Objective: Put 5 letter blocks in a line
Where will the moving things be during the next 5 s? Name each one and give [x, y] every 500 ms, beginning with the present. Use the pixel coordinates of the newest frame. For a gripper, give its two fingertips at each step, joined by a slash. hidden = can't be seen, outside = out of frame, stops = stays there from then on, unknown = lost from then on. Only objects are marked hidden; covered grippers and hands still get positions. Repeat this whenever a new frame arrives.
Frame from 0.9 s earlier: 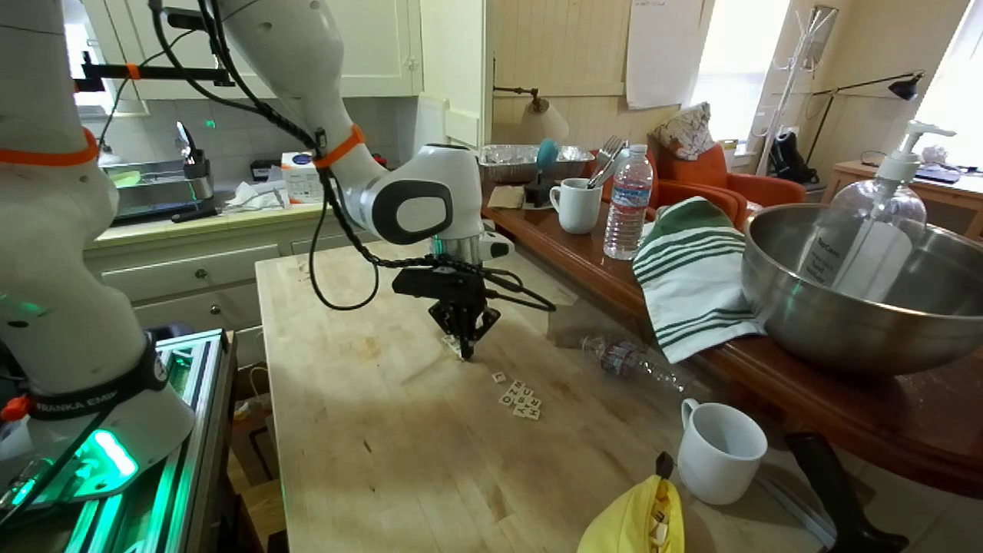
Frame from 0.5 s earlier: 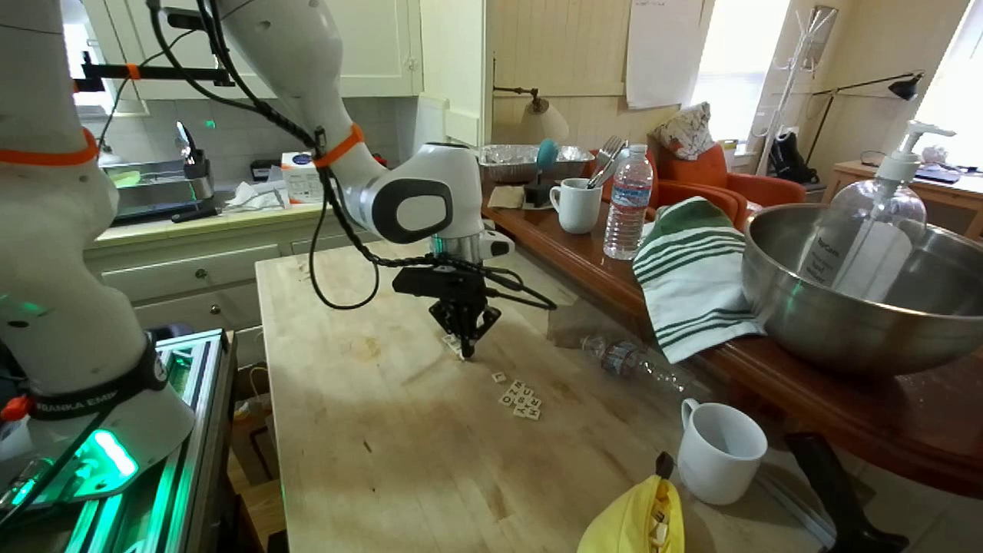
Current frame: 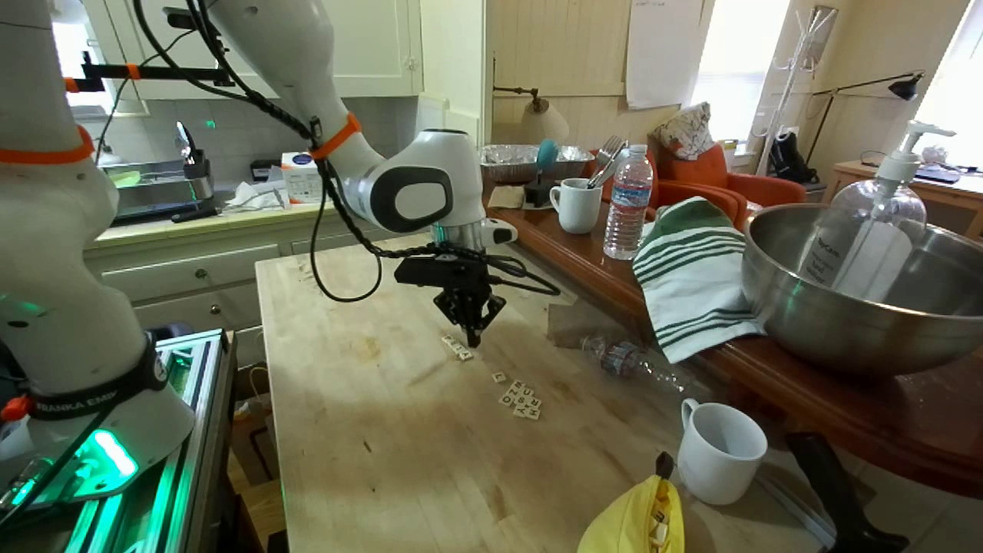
cream letter tile: [499, 376] [499, 376] [499, 376] [499, 376] [499, 376] [499, 376] [493, 369] [484, 366] [476, 362] stops
gripper: [476, 345]/[475, 345] [485, 345]/[485, 345] [494, 352]/[493, 352] [502, 367]/[502, 367] [502, 378]/[502, 378] [502, 378]/[502, 377] [495, 370]/[495, 370] [488, 365]/[487, 365] [480, 362]/[480, 361] stops

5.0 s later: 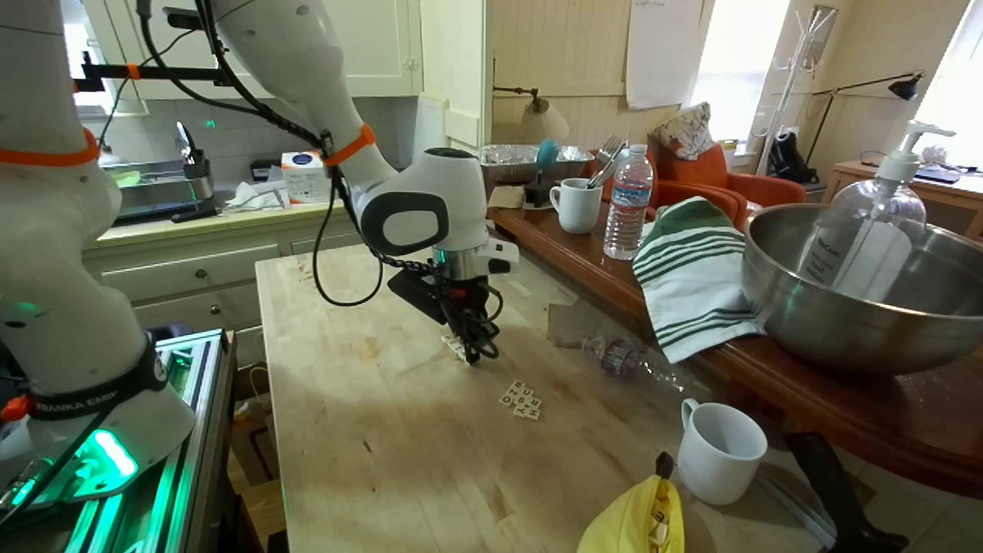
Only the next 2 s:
gripper: [474, 360]/[473, 360] [473, 360]/[472, 360] [473, 360]/[473, 359] [477, 352]/[477, 352] [473, 339]/[468, 336]

